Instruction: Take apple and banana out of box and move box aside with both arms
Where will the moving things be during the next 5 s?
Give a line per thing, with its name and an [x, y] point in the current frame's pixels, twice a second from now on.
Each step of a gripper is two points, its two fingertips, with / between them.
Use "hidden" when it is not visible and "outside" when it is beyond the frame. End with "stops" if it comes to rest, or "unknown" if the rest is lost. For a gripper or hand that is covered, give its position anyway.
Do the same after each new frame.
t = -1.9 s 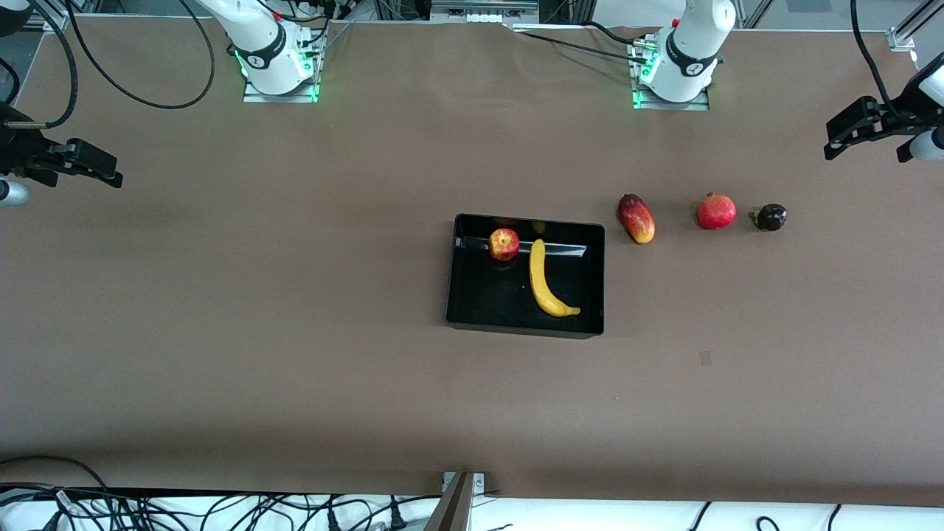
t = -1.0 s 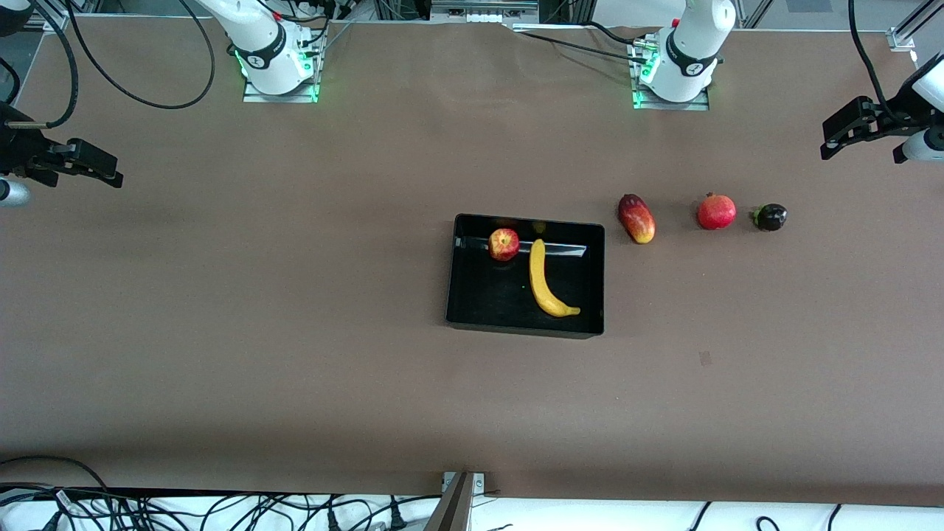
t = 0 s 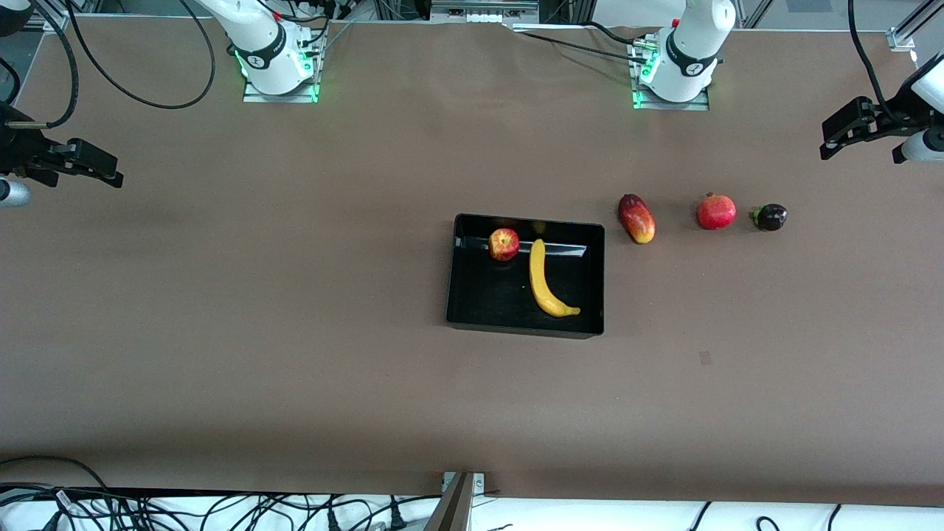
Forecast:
robot's left gripper: [821, 157]/[888, 160] [820, 157]/[887, 160] [819, 157]/[886, 160] [819, 157]/[886, 160] [793, 170]/[856, 171] [640, 249]/[687, 236] [553, 252]/[596, 241] [502, 247]/[541, 240] [486, 245]/[524, 239] [483, 246]/[520, 240] [490, 247]/[514, 243]

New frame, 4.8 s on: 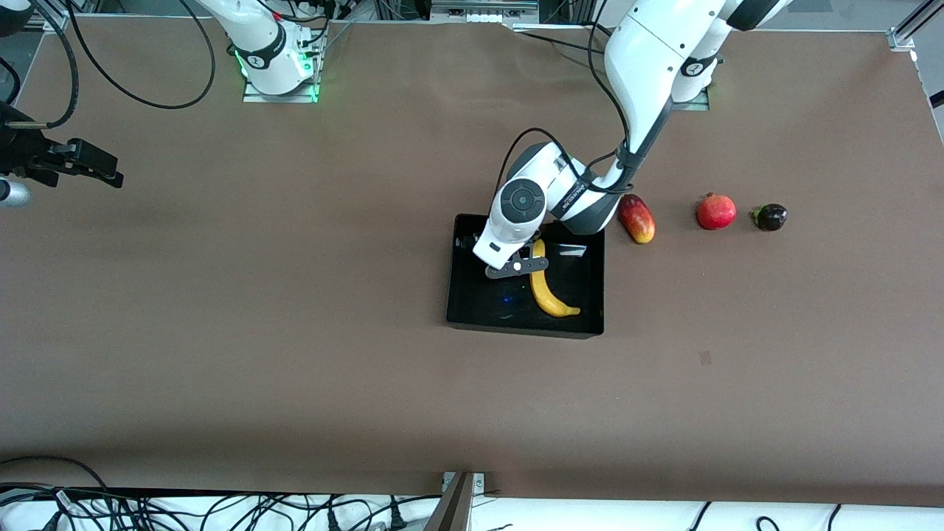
red-yellow apple: hidden hidden [587, 251] [620, 267] [681, 298] [720, 317] stops
robot's left gripper: [487, 247]/[518, 241] [489, 248]/[514, 243] [525, 253]/[552, 246] [644, 270]/[675, 268] [707, 306]/[736, 308] [703, 317]/[729, 320] [693, 314]/[734, 317] [576, 281]/[619, 279] [537, 295]/[576, 286] [523, 291]/[560, 282] [520, 292]/[554, 282]
robot's right gripper: [58, 181]/[118, 182] [59, 181]/[118, 182] [59, 181]/[118, 182] [59, 181]/[118, 182] [62, 183]/[120, 184] [88, 209]/[146, 207] [61, 198]/[118, 199] [69, 201]/[126, 201] [76, 204]/[134, 198] [57, 200]/[116, 197] [53, 200]/[114, 196]

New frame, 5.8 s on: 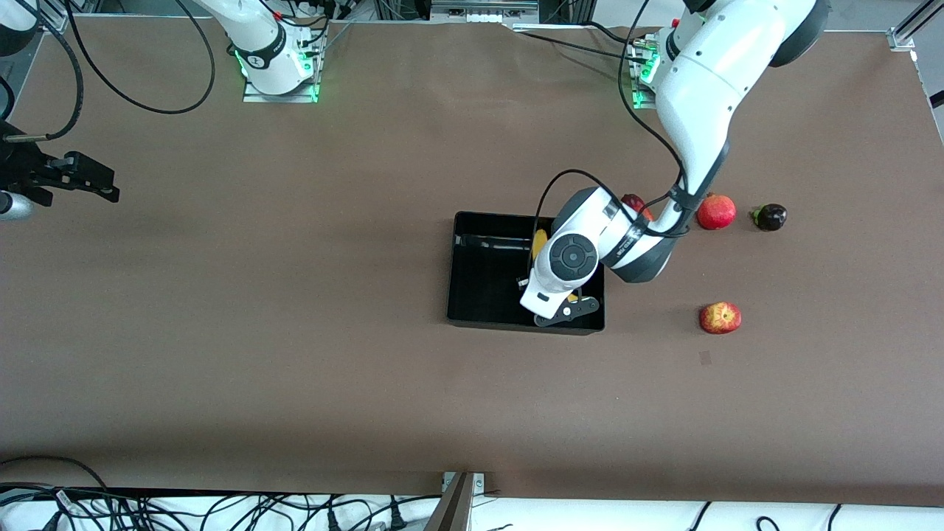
yellow banana: [549, 273] [667, 281] [784, 289] [804, 321] [785, 333] stops
robot's left gripper: [535, 282]/[550, 278] [590, 264]/[607, 261] [757, 289]/[776, 291] [779, 323]/[795, 327] [763, 333]/[778, 337] [766, 327]/[795, 336] [800, 257]/[851, 269] [820, 180]/[882, 191] [815, 166]/[880, 176] [814, 158]/[878, 167] [818, 157]/[882, 166]
robot's right gripper: [53, 200]/[114, 196] [52, 200]/[113, 196] [52, 200]/[113, 196] [52, 199]/[113, 196] [55, 197]/[115, 193] [84, 173]/[141, 168] [198, 210]/[246, 201] [340, 240]/[385, 242] [432, 260]/[471, 262] [450, 260]/[467, 261] [446, 251]/[447, 251]

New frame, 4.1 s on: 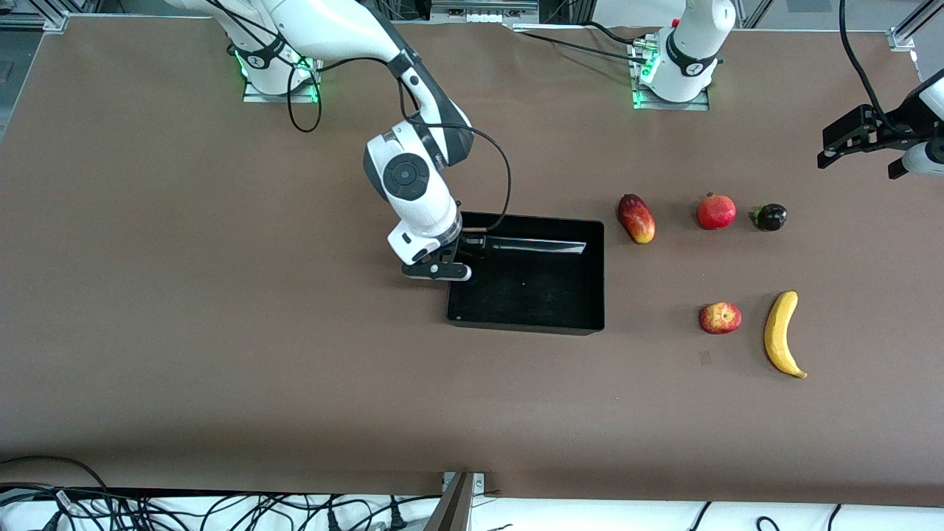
black rectangular box: [527, 273] [520, 269] [513, 266] [415, 275] [343, 274] [298, 262] [253, 250] stops
robot's right gripper: [440, 258]/[478, 260] [453, 260]/[463, 261] [439, 249]/[441, 249] [347, 260]/[349, 261] [232, 247]/[234, 248] [182, 233]/[183, 233] [184, 236]/[185, 236] [184, 244]/[203, 244] [143, 233]/[183, 225] [106, 206]/[155, 195] [80, 198]/[135, 189]

